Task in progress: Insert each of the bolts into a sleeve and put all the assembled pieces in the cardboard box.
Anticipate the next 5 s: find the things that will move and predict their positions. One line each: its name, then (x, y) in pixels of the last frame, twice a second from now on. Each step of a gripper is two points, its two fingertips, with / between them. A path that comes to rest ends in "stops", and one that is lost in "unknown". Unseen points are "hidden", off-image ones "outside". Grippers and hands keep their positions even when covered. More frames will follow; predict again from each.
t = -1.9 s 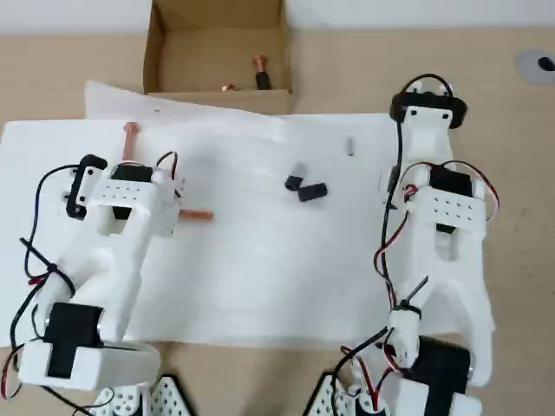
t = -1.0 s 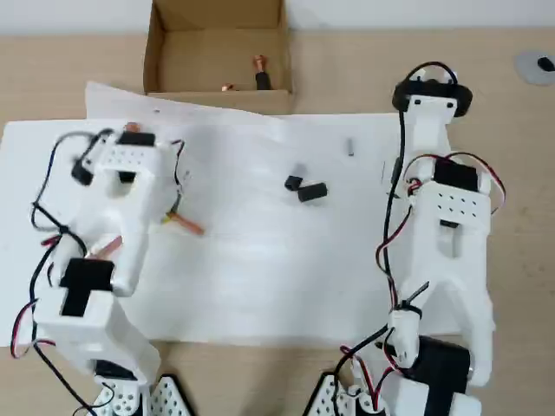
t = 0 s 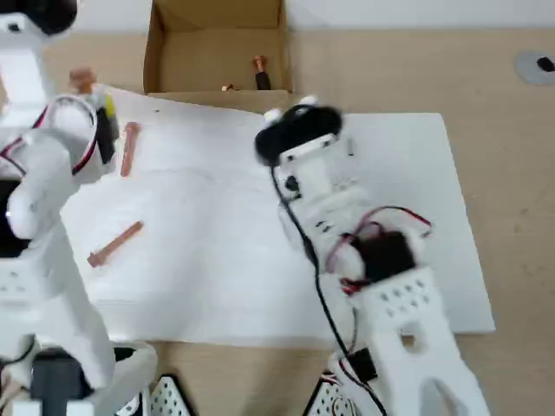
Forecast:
copper bolt: (88, 101) (88, 169) (83, 228) (83, 231) (87, 240) (88, 261) (88, 260) (88, 261) (85, 257) (113, 235) (161, 203)
black sleeve: hidden (293, 237) (309, 250) (312, 256) (316, 259) (316, 259) (336, 232) (330, 209) hidden hidden hidden
left gripper: (82, 94)/(101, 89) (77, 165)/(98, 162) (71, 222)/(89, 216) (71, 224)/(90, 218) (75, 234)/(93, 227) (74, 252)/(95, 248) (75, 251)/(97, 248) (74, 252)/(95, 249) (69, 247)/(92, 243) (94, 227)/(120, 222) (138, 196)/(169, 192)
right gripper: (319, 237)/(335, 229) (292, 241)/(307, 229) (301, 257)/(316, 244) (304, 263)/(318, 248) (307, 268)/(322, 252) (307, 269)/(322, 252) (329, 240)/(343, 225) (324, 216)/(338, 202) (328, 193)/(344, 183) (309, 189)/(326, 180) (274, 199)/(292, 189)

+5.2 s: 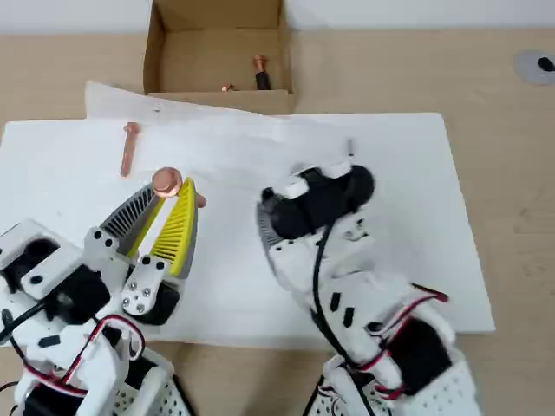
copper bolt: (180, 190) (190, 192) (196, 206) (206, 194) (206, 192) (208, 188) (210, 185) (210, 185) (212, 187) (216, 194) (222, 171)
black sleeve: hidden hidden hidden (232, 211) (232, 210) (232, 209) (232, 209) (232, 209) (231, 209) (231, 210) (234, 180)
left gripper: (156, 184)/(188, 179) (166, 185)/(198, 180) (174, 196)/(203, 193) (184, 185)/(212, 182) (185, 182)/(212, 178) (187, 178)/(213, 173) (189, 175)/(213, 171) (189, 175)/(213, 171) (193, 177)/(216, 173) (197, 181)/(222, 179) (179, 183)/(209, 182)
right gripper: (260, 203)/(278, 192) (217, 218)/(235, 205) (216, 219)/(234, 204) (219, 219)/(237, 203) (218, 219)/(236, 203) (218, 218)/(236, 202) (218, 218)/(236, 202) (218, 218)/(236, 203) (217, 219)/(236, 203) (217, 219)/(235, 204) (221, 188)/(240, 173)

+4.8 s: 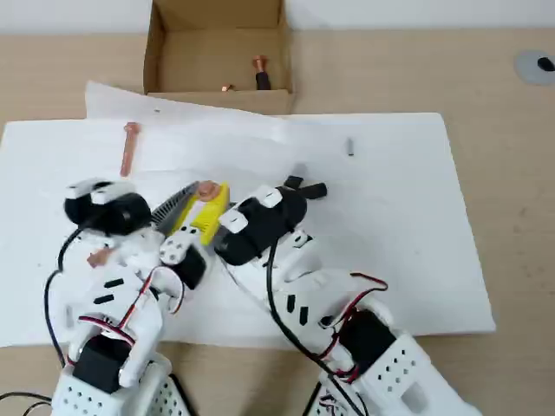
copper bolt: (218, 202) (229, 126) (240, 49) (246, 3) hidden hidden hidden hidden hidden hidden hidden
black sleeve: (231, 211) (239, 134) (247, 56) (251, 10) hidden hidden hidden hidden hidden hidden hidden
left gripper: (197, 183)/(226, 184) (153, 183)/(182, 180) (108, 182)/(138, 176) (83, 184)/(114, 176) (88, 190)/(118, 182) (99, 207)/(129, 199) (108, 198)/(137, 190) (112, 167)/(140, 159) (116, 136)/(144, 128) (124, 132)/(148, 127) (124, 139)/(137, 138)
right gripper: (218, 219)/(236, 204) (227, 141)/(245, 127) (236, 62)/(255, 51) (247, 24)/(265, 16) (259, 46)/(278, 43) (260, 62)/(282, 56) (274, 62)/(298, 54) (302, 55)/(327, 48) (330, 48)/(356, 41) (342, 45)/(368, 39) (342, 45)/(368, 39)

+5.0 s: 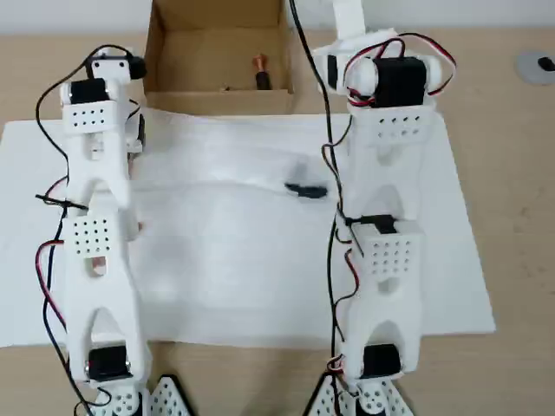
copper bolt: (128, 152) (102, 100) (104, 156) (96, 188) (101, 218) (101, 219) (101, 218) (101, 216) (95, 217) (80, 222) (66, 227)
black sleeve: (312, 192) (312, 192) (312, 192) (312, 192) (312, 192) (312, 192) (314, 189) (317, 183) (319, 179) hidden hidden
left gripper: (124, 139)/(137, 138) (95, 87)/(108, 84) (95, 139)/(112, 133) (85, 181)/(104, 176) (88, 209)/(106, 205) (88, 210)/(106, 206) (88, 210)/(106, 205) (88, 208)/(106, 203) (79, 209)/(99, 204) (56, 217)/(81, 207) (34, 224)/(62, 211)
right gripper: (342, 45)/(368, 39) (334, 87)/(361, 83) (305, 174)/(333, 156) (319, 192)/(339, 167) (317, 190)/(331, 164) (314, 198)/(323, 175) (313, 199)/(319, 179) (316, 192)/(322, 174) (310, 192)/(318, 175) (291, 203)/(304, 187) (272, 213)/(290, 198)

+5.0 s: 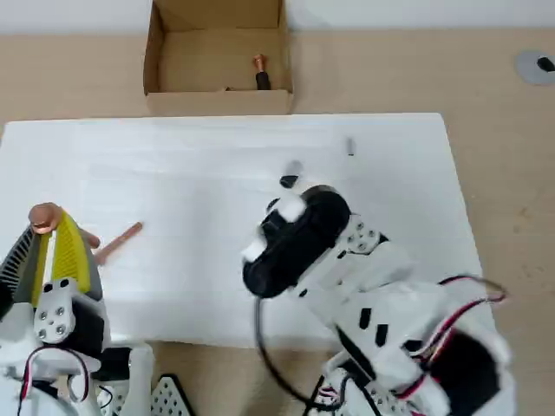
copper bolt: (66, 227) (105, 211) (144, 194) (172, 186) (185, 190) (184, 196) (181, 200) (181, 205) (177, 209) (168, 211) (173, 218)
black sleeve: hidden hidden hidden (206, 238) (203, 246) stops
left gripper: (34, 224)/(62, 211) (76, 204)/(103, 194) (119, 183)/(144, 177) (149, 172)/(173, 168) (163, 175)/(186, 172) (161, 180)/(186, 177) (157, 184)/(183, 181) (158, 188)/(183, 186) (153, 193)/(178, 189) (140, 197)/(168, 192) (145, 203)/(173, 198)
right gripper: (272, 213)/(290, 198) (244, 225)/(261, 208) (215, 236)/(232, 217) (197, 246)/(212, 225) (194, 255)/(207, 231) stops

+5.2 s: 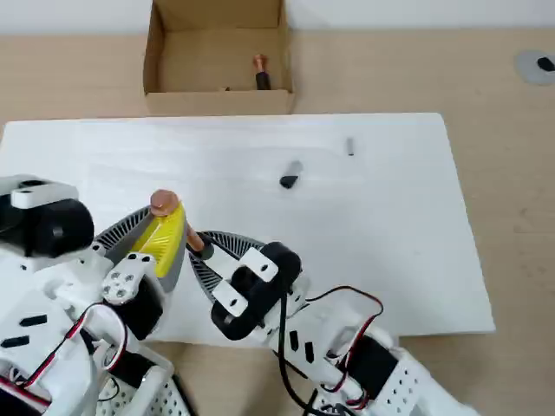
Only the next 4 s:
copper bolt: (179, 222) (180, 226) (178, 219) (187, 220) (198, 223) (208, 227) (209, 233) (246, 177) hidden
black sleeve: (201, 246) (202, 247) (201, 248) (205, 245) (210, 241) (214, 239) (214, 240) (250, 185) hidden
left gripper: (152, 206)/(179, 202) (155, 209)/(182, 206) (152, 202)/(177, 197) (162, 206)/(187, 202) (177, 213)/(201, 213) (189, 222)/(215, 225) (187, 242)/(220, 250) (137, 240)/(170, 242) (97, 232)/(118, 233)
right gripper: (191, 255)/(206, 232) (191, 255)/(206, 232) (190, 255)/(206, 233) (194, 252)/(210, 230) (200, 248)/(214, 225) (203, 244)/(218, 222) (201, 244)/(218, 222) (236, 186)/(256, 170) outside

